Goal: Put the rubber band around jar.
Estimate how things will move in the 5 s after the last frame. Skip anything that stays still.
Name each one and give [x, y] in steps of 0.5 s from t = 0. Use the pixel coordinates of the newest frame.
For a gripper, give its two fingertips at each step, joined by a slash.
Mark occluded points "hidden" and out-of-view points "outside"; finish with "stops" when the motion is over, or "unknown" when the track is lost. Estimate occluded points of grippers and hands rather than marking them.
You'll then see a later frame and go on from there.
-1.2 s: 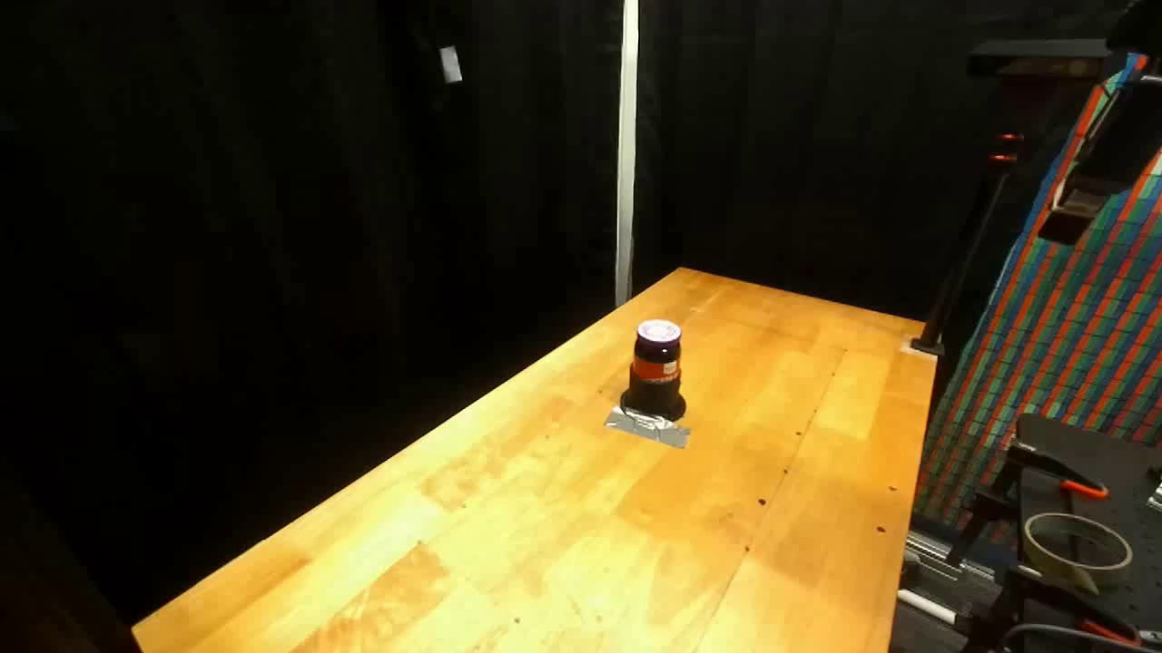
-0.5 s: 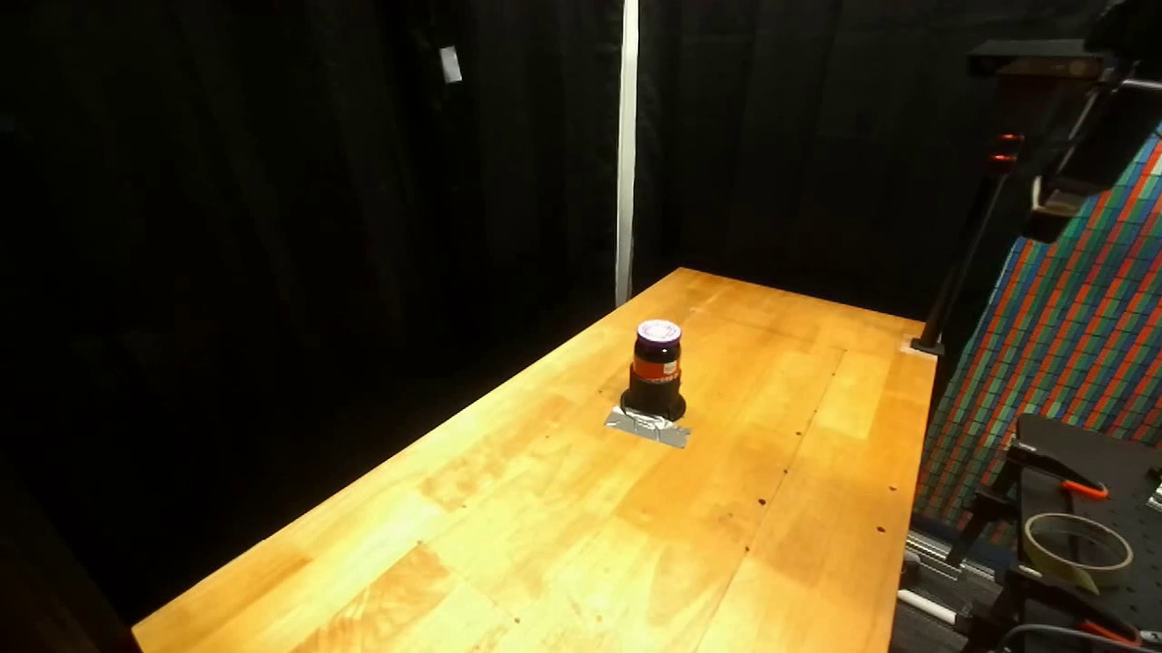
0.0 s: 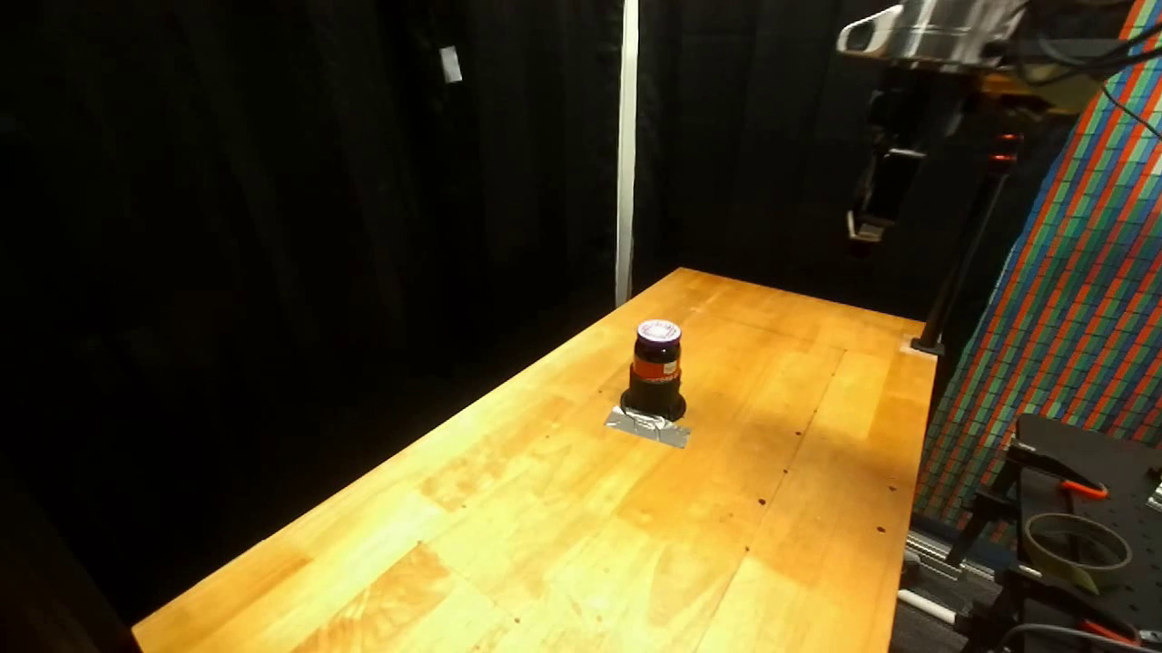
white rubber band: [862, 227] [743, 263] [662, 307] [630, 321] [638, 329] [642, 333] [647, 339] [656, 348] [665, 352] stops
gripper: [850, 233]/[853, 256] [738, 276]/[730, 293] [670, 309]/[654, 329] [640, 321]/[622, 340] [653, 328]/[637, 348] [661, 335]/[644, 357] [664, 336]/[645, 361] [678, 342]/[660, 370] [701, 344]/[687, 373] [689, 360]/[682, 374] [691, 382]/[689, 388]

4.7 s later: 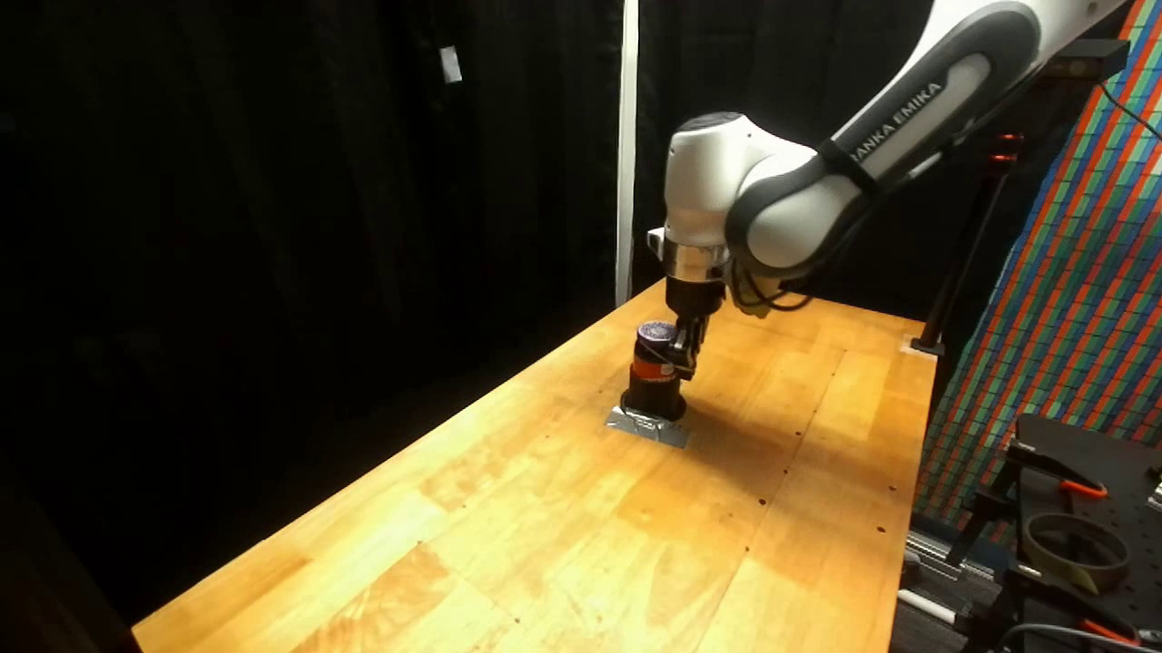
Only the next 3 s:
gripper: [687, 371]/[684, 377] [704, 380]/[701, 387] [690, 320]/[686, 325] [692, 322]/[687, 328] [775, 347]/[770, 366] [816, 332]/[806, 379] [772, 285]/[757, 335]

